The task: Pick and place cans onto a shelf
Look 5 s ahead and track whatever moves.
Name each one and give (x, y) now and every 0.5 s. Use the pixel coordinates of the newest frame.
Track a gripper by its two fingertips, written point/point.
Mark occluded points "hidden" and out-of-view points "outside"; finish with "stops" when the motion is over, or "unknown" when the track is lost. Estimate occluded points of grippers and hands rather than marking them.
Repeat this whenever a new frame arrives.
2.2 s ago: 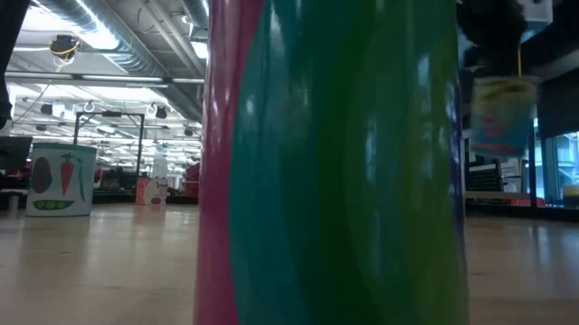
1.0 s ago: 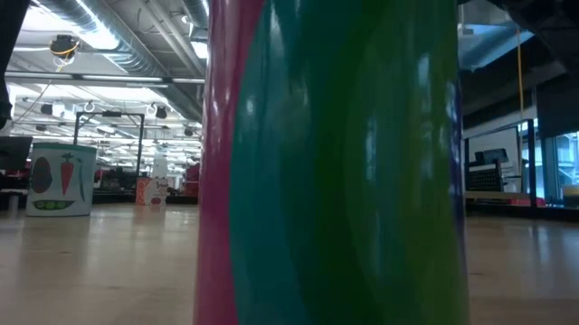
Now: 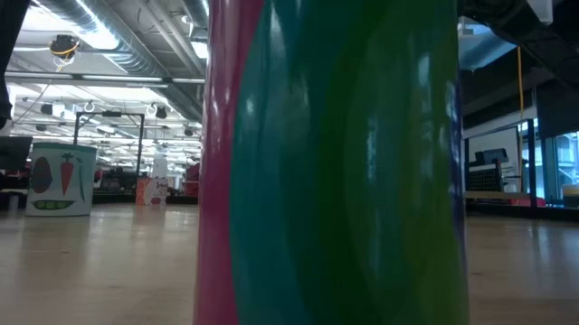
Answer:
rainbow striped can: (332, 162) (332, 162) (332, 162) (332, 162) (332, 162) (332, 162) (332, 162) (332, 162) (332, 162) (332, 162) (310, 162)
robot's left gripper: (237, 13)/(237, 13) (237, 13)/(237, 13) (237, 13)/(237, 13) (237, 13)/(237, 12) (237, 13)/(237, 12) (243, 3)/(243, 2) outside outside outside outside (271, 49)/(264, 15)
robot's right gripper: (373, 155)/(373, 155) (375, 157)/(376, 157) (372, 158)/(373, 159) (366, 151)/(367, 151) (371, 106)/(372, 107) (385, 14)/(385, 14) outside outside outside outside outside

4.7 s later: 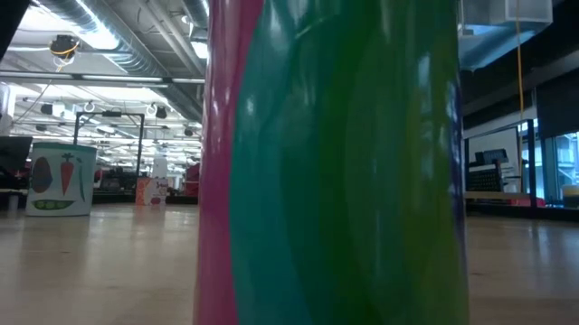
rainbow striped can: (332, 162) (295, 162) (295, 162) (297, 161) (297, 161) (313, 119) (331, 90) (349, 64) (357, 55) (344, 79) (338, 95)
robot's left gripper: outside (282, 49)/(279, 15) (252, 42)/(248, 12) (254, 87)/(251, 66) (260, 110)/(258, 103) (296, 88)/(296, 88) (315, 27)/(315, 27) (331, 25)/(331, 25) (352, 33)/(352, 33) (331, 64)/(331, 64) (333, 78)/(333, 78)

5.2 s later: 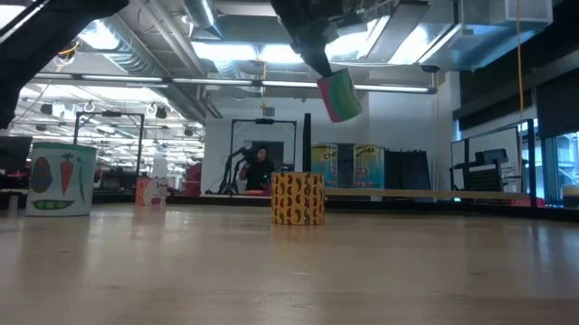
rainbow striped can: (339, 96) (340, 113) (359, 119) (377, 133) (367, 135) (359, 144) (351, 153) (349, 158) (349, 162) stops
robot's left gripper: (333, 80)/(333, 80) (335, 96)/(335, 96) (354, 99)/(354, 99) (364, 115)/(364, 115) (352, 121)/(352, 121) (344, 136)/(344, 136) (334, 141)/(334, 141) (334, 140)/(336, 140) (359, 111)/(361, 110) (330, 13)/(331, 13) outside
robot's right gripper: outside (406, 5)/(406, 6) (404, 3)/(405, 3) (405, 3)/(405, 3) (405, 3)/(405, 3) (405, 3)/(405, 3) (405, 3)/(405, 3) (405, 3)/(405, 3) (405, 3)/(405, 3) (407, 17)/(407, 17) (388, 86)/(388, 87)

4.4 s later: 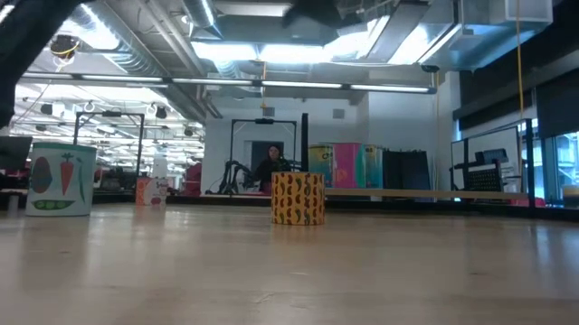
rainbow striped can: (349, 165) (349, 165) (349, 165) (344, 165) (337, 165) (331, 165) stops
robot's left gripper: (342, 27)/(342, 27) outside outside outside outside outside outside outside (209, 3)/outside (109, 38)/(115, 34) (53, 107)/(56, 105)
robot's right gripper: (407, 8)/(407, 8) (391, 70)/(391, 70) (385, 149)/(385, 149) (369, 172)/(369, 172) (358, 168)/(358, 168) (350, 164)/(350, 164) (357, 98)/(357, 98) (382, 52)/(382, 52) outside/(391, 0) outside outside

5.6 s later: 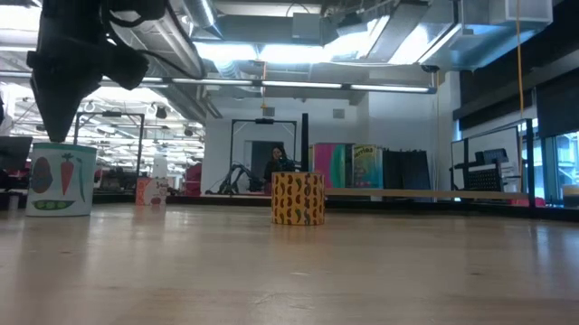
white mixed vegetables can: (61, 180) (56, 173) (44, 175) (31, 177) (46, 161) (120, 105) (220, 64) (323, 79) (346, 143) (360, 182) (361, 186)
robot's left gripper: (54, 142)/(56, 142) (47, 151)/(48, 150) (40, 149)/(41, 149) (40, 150)/(40, 149) (29, 151)/(29, 151) (123, 56)/(123, 56) (222, 16)/(222, 16) (310, 50)/(310, 50) (347, 118)/(347, 117) (349, 157)/(349, 157) (357, 157)/(356, 156)

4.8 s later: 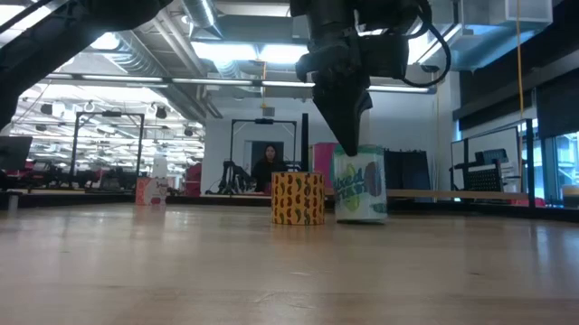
robot's left gripper: (353, 157)/(352, 157) (357, 142)/(355, 142) (328, 11)/(328, 7) outside outside stops
robot's right gripper: outside outside outside (408, 39)/(408, 40) (375, 93)/(377, 98) (361, 137)/(364, 142) (357, 157)/(359, 160) (359, 158)/(361, 162) (359, 168)/(360, 171) (363, 183)/(364, 186) (354, 172)/(355, 173)

